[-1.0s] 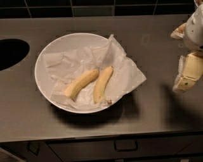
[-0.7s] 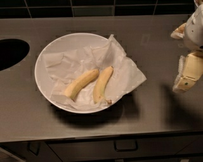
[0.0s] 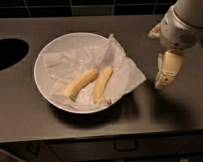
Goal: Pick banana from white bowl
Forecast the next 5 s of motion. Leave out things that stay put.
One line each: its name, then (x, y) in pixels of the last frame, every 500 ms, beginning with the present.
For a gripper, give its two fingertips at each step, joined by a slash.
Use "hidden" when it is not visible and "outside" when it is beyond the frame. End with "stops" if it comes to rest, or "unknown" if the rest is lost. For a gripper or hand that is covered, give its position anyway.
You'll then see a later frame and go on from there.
robot gripper: (149, 35)/(158, 87) (122, 34)/(140, 83) (104, 33)/(127, 79) (91, 34)/(116, 77) (80, 37)/(106, 76) (80, 40)/(104, 75) (81, 50)/(96, 73) (79, 53)/(95, 77) (77, 58)/(92, 81) (76, 60)/(90, 82) (76, 63)/(89, 83)

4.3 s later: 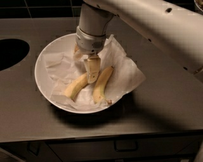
robot gripper: (75, 59)/(91, 82) (76, 62)/(90, 83) (77, 65)/(89, 83) (78, 68)/(89, 84) (80, 70)/(90, 86) (80, 73)/(90, 86) (80, 74)/(89, 85) (82, 75)/(91, 87) (82, 75)/(91, 88) (83, 76)/(91, 86) (84, 77)/(90, 84)

